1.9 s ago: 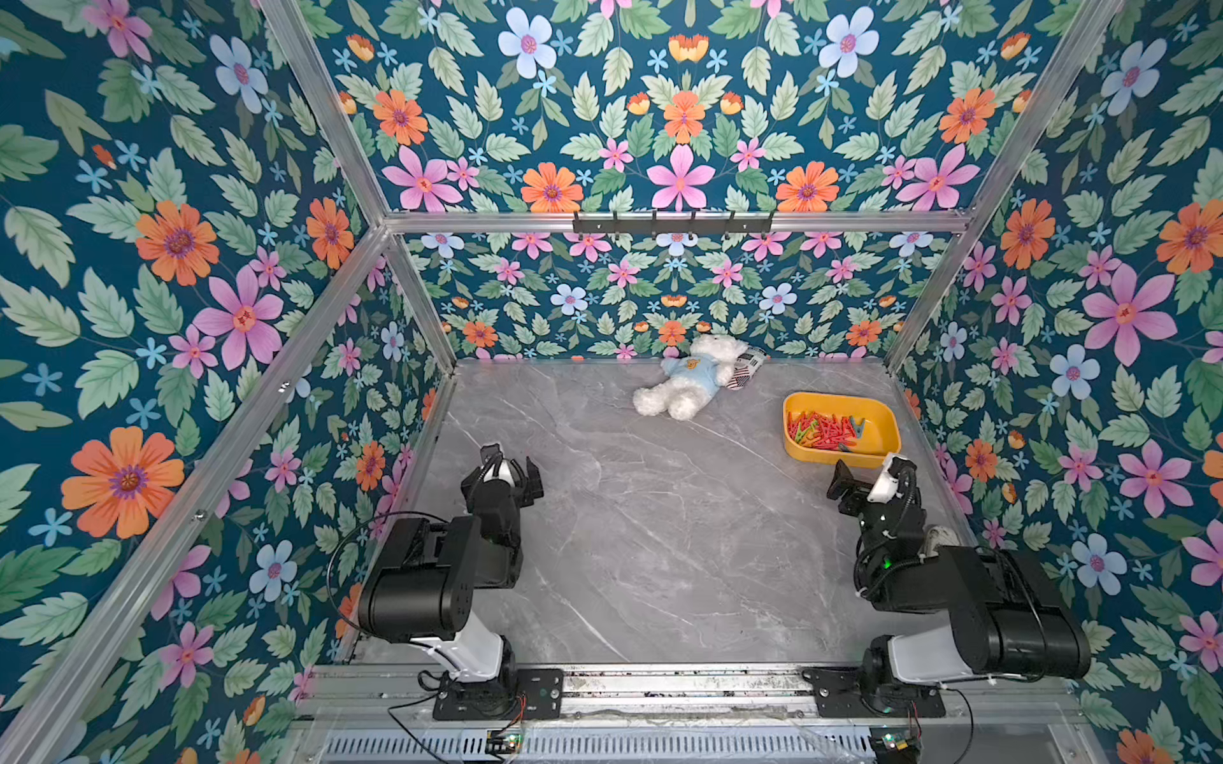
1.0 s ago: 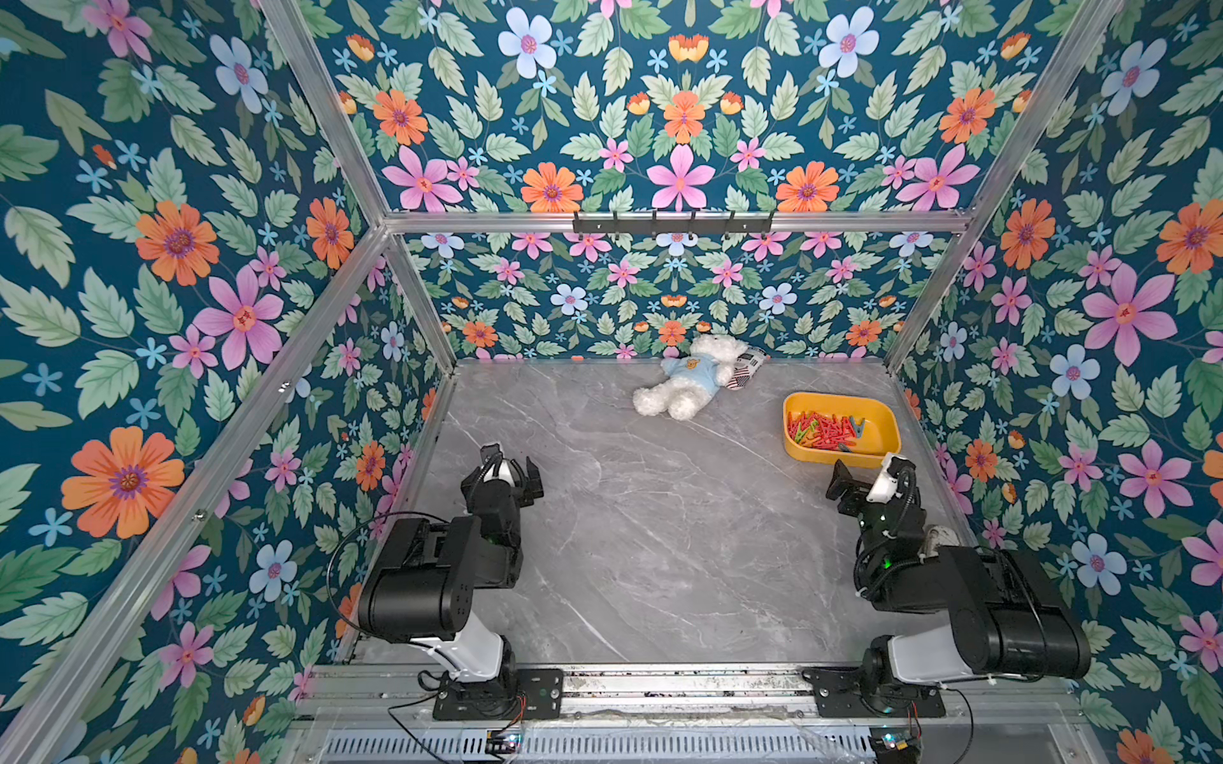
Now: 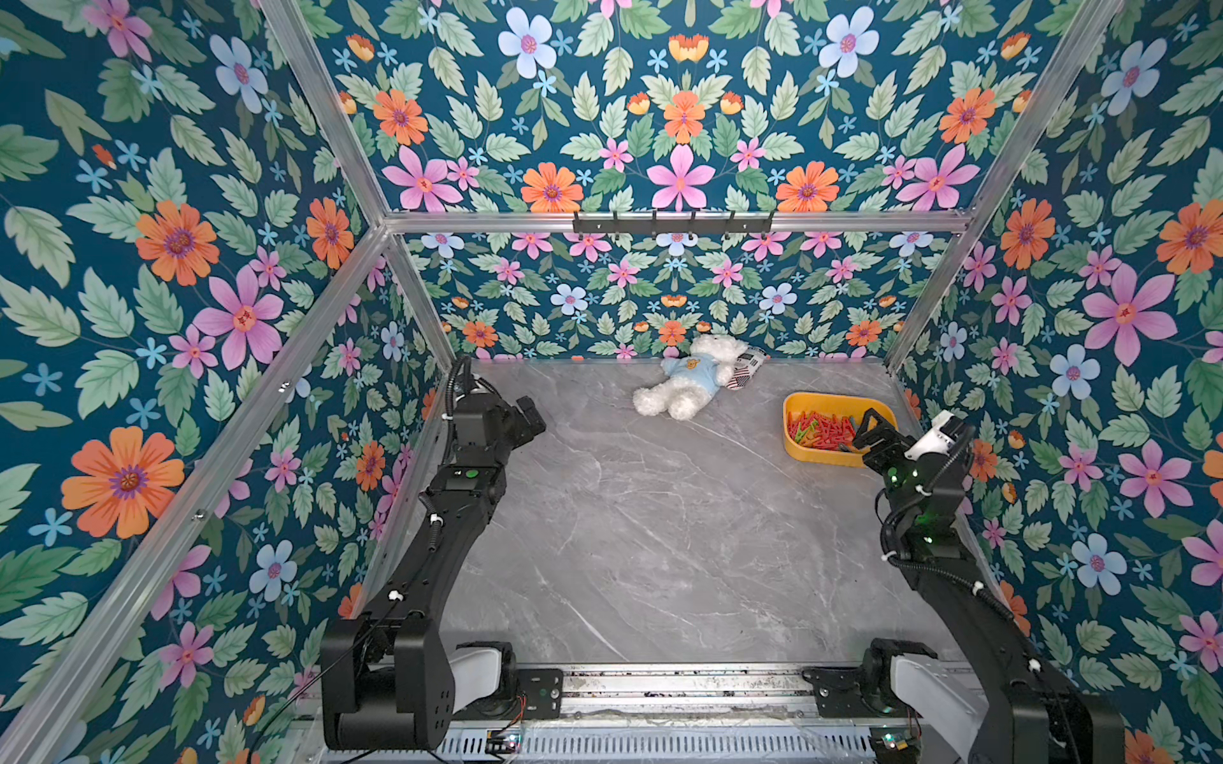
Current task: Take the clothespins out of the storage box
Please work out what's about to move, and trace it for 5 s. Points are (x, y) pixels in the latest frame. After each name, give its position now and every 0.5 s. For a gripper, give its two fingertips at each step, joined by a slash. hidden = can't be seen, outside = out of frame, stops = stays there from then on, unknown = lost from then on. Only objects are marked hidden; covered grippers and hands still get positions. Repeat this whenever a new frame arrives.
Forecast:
yellow storage box: (841, 428) (840, 428) (836, 431) (820, 440) (778, 460) (725, 486) (704, 495) stops
red clothespin: (841, 430) (841, 430) hidden hidden hidden hidden hidden hidden (699, 500) (699, 500) hidden
red clothespin: (818, 422) (818, 422) hidden hidden hidden hidden hidden hidden (680, 487) stops
red clothespin: (829, 426) (829, 426) hidden hidden hidden hidden hidden hidden (692, 489) (692, 489) hidden
red clothespin: (847, 435) (847, 435) hidden hidden hidden hidden hidden hidden (713, 502) hidden hidden
robot's left gripper: (488, 423)/(531, 402) (550, 417)/(592, 403) (559, 405)/(601, 392) (562, 402)/(603, 389) (546, 427)/(589, 411) (525, 445)/(571, 426) (514, 463)/(562, 444) (534, 470)/(580, 454) (589, 480)/(627, 470) (597, 473)/(641, 461) (596, 472)/(641, 461)
robot's right gripper: (870, 407)/(909, 429) (811, 382)/(849, 399) (776, 396)/(801, 404) (760, 422)/(769, 424) (703, 459)/(711, 461) (649, 483)/(657, 485) (626, 484)/(638, 487) (629, 468)/(660, 475) (692, 469)/(713, 473) (693, 482)/(703, 484) (690, 486)/(698, 488)

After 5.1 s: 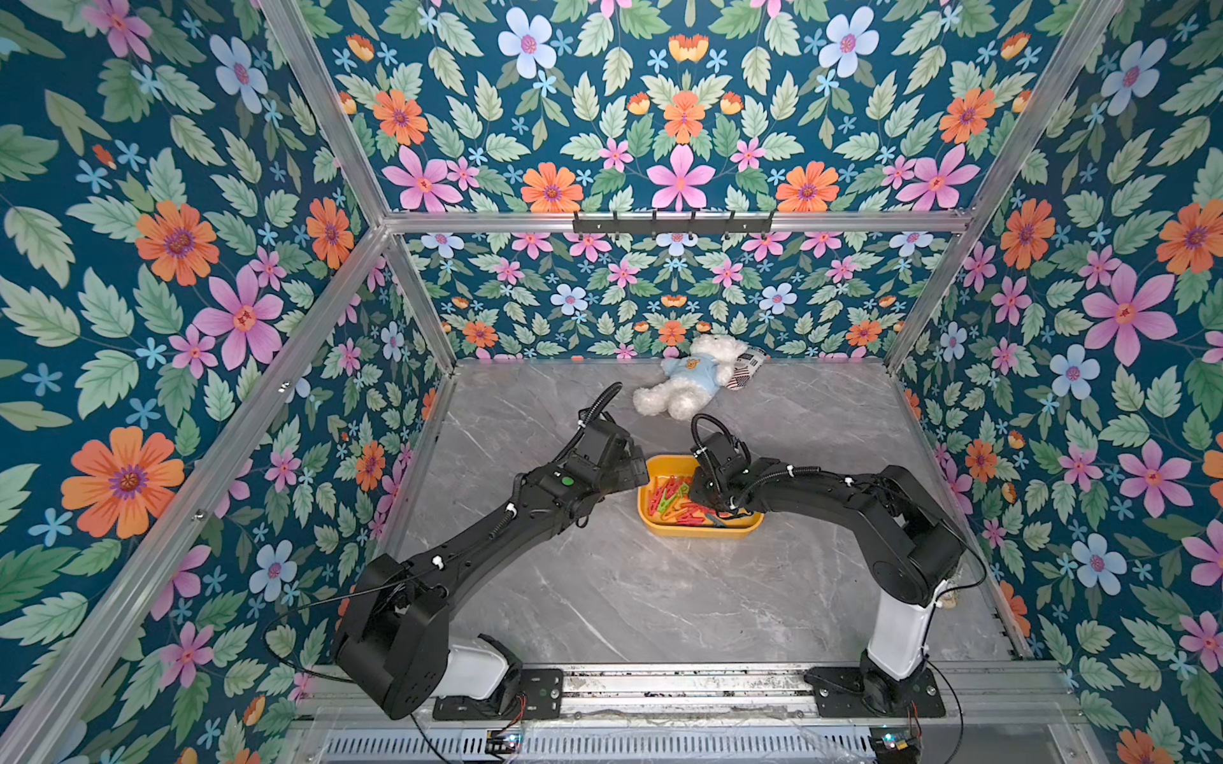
robot's left gripper: (595, 471)/(641, 461) (594, 471)/(640, 461) (595, 469)/(641, 459) (604, 466)/(649, 457) (601, 470)/(647, 461) (593, 477)/(639, 469) (595, 475)/(640, 466) (622, 471)/(661, 464) (663, 467)/(686, 465) (671, 470)/(685, 472) (675, 480)/(686, 483)
robot's right gripper: (691, 490)/(699, 492) (696, 488)/(697, 488) (703, 469)/(705, 469) (726, 504)/(727, 504) (732, 555)/(733, 556) (724, 556)/(725, 556) (714, 542)/(726, 546) (718, 506)/(749, 515) (731, 479)/(773, 491) stops

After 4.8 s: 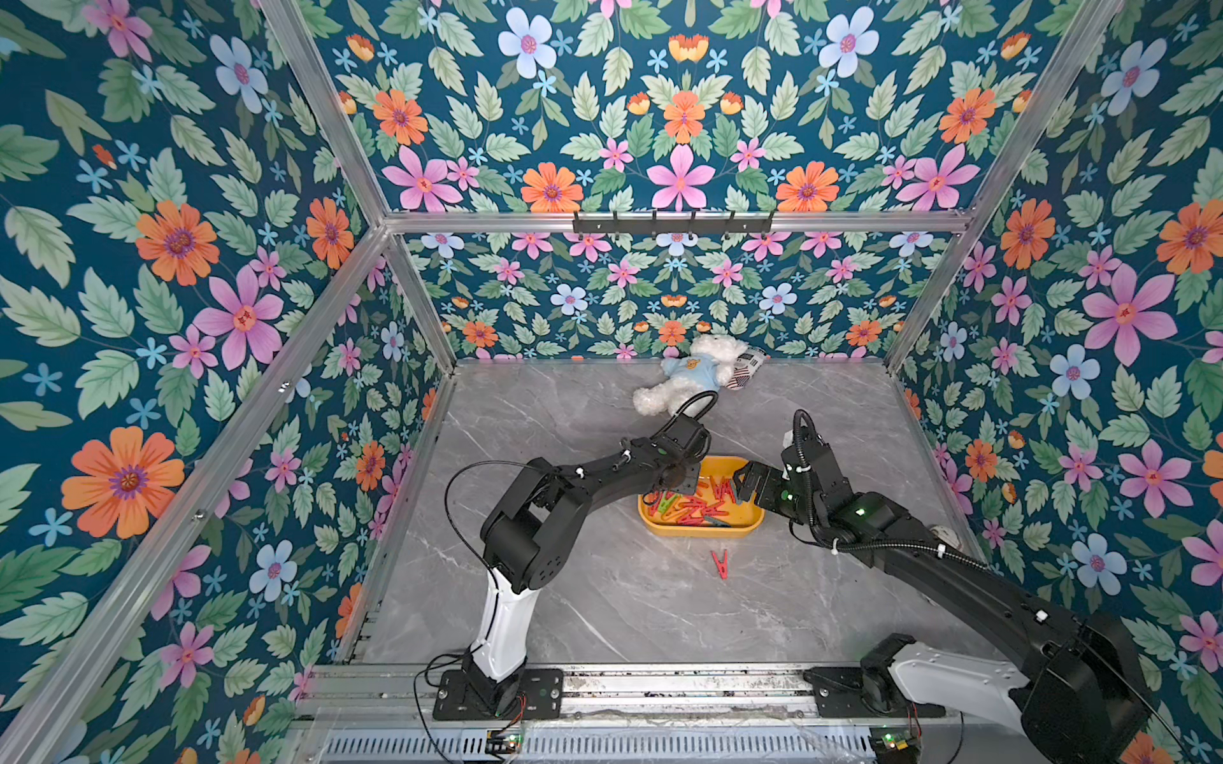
robot's left gripper: (673, 475)/(686, 479) (679, 481)/(685, 482) (681, 477)/(683, 478) (684, 470)/(685, 470) (700, 521)/(701, 521) (702, 552)/(704, 552) (702, 557)/(704, 557) (701, 554)/(709, 555) (687, 519)/(703, 519) (637, 491)/(685, 484) (621, 474)/(667, 466)
robot's right gripper: (733, 474)/(774, 484) (733, 474)/(773, 485) (732, 475)/(773, 486) (730, 481)/(770, 490) (732, 492)/(771, 498) (742, 506)/(780, 511) (746, 511)/(785, 517) (745, 511)/(784, 517) (741, 498)/(763, 502) (722, 483)/(735, 485) (703, 473)/(712, 474)

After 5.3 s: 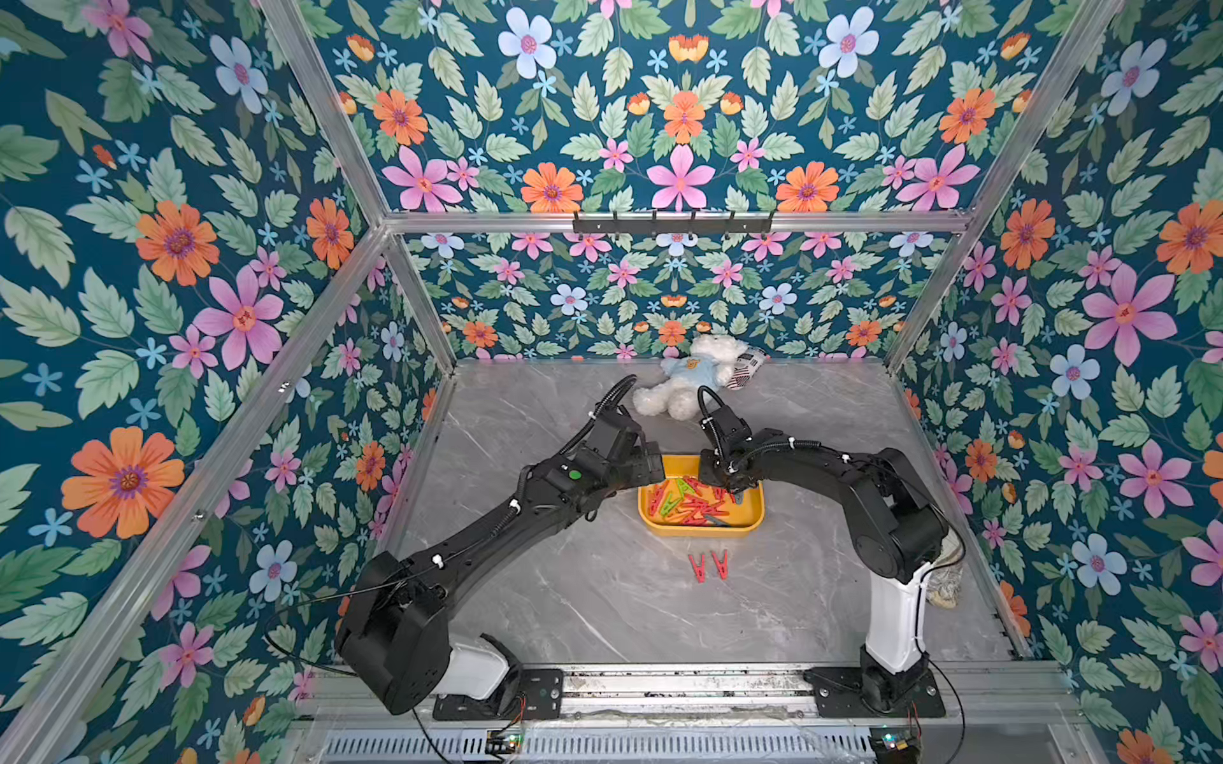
red clothespin: (719, 489) (719, 489) (724, 493) (736, 533) (741, 569) stops
robot's left gripper: (614, 466)/(659, 457) (608, 467)/(654, 457) (617, 470)/(661, 463) (624, 472)/(668, 466) (627, 471)/(671, 465) (627, 470)/(671, 463) (629, 469)/(673, 462) (663, 472)/(690, 467) (693, 473)/(708, 470) (702, 479)/(714, 475) (697, 486)/(709, 483)
robot's right gripper: (702, 474)/(709, 474) (705, 473)/(706, 474) (716, 470)/(717, 471) (730, 511)/(731, 511) (736, 548)/(737, 548) (731, 554)/(732, 554) (725, 551)/(734, 550) (725, 522)/(749, 520) (733, 501)/(776, 504) stops

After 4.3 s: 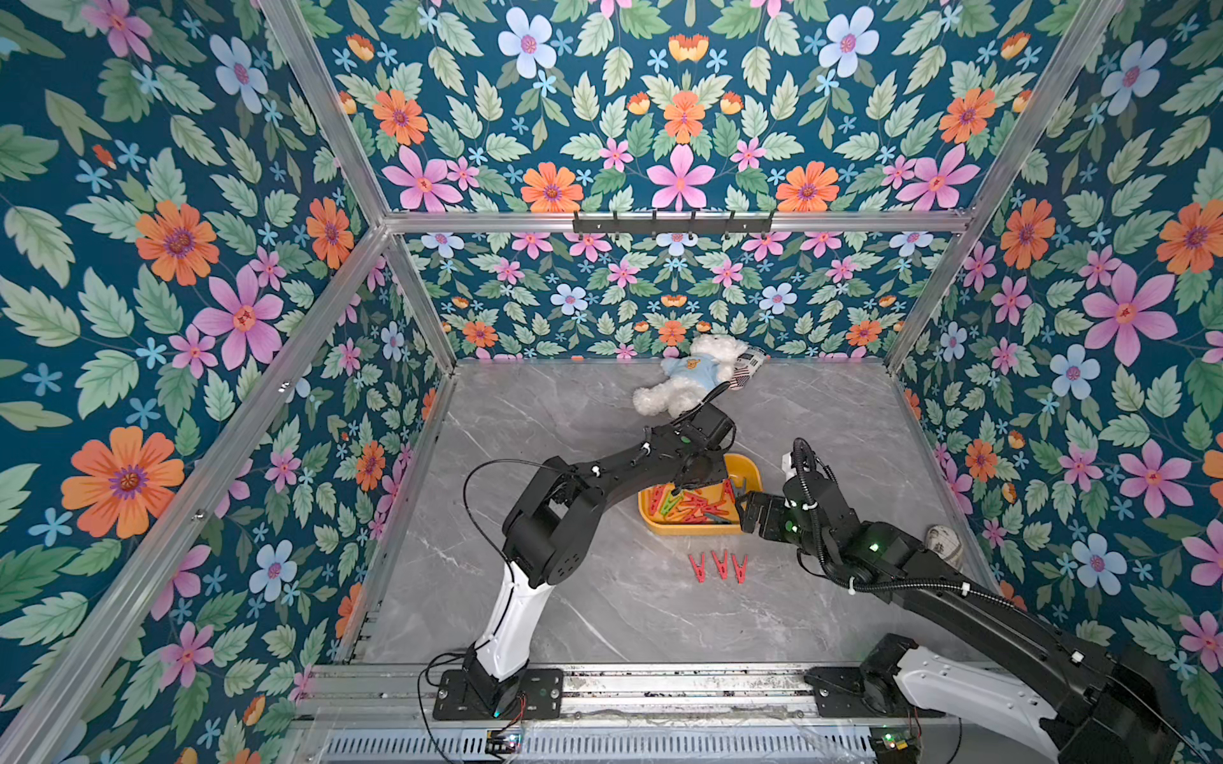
robot's left gripper: (702, 477)/(714, 474) (700, 485)/(712, 482) (690, 487)/(701, 484) (683, 487)/(695, 485) (683, 492)/(691, 491) (689, 485)/(691, 485) (678, 496)/(680, 496) (668, 541)/(670, 541) (668, 576)/(670, 576) (673, 582)/(676, 583) (668, 567)/(687, 568)

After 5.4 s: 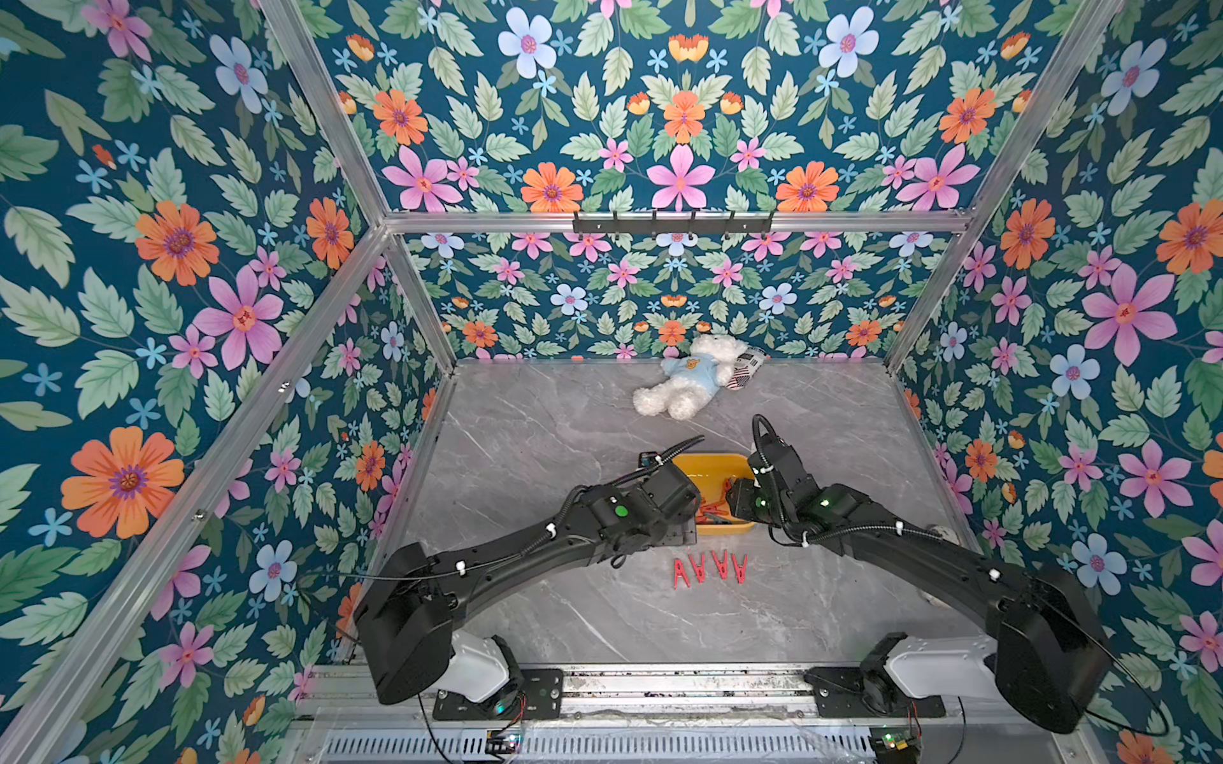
robot's left gripper: (641, 525)/(689, 523) (613, 496)/(663, 487) (599, 487)/(648, 477) (601, 486)/(649, 477) (602, 488)/(650, 479) (609, 484)/(657, 478) (619, 481)/(665, 475) stops
robot's right gripper: (723, 493)/(740, 494) (711, 490)/(723, 492) (709, 494)/(720, 496) (710, 489)/(716, 490) (714, 490)/(715, 490) (725, 492)/(726, 492) (761, 535)/(761, 535) (765, 561)/(766, 561) (752, 567)/(753, 567) (753, 578)/(754, 578) (741, 571)/(753, 573)

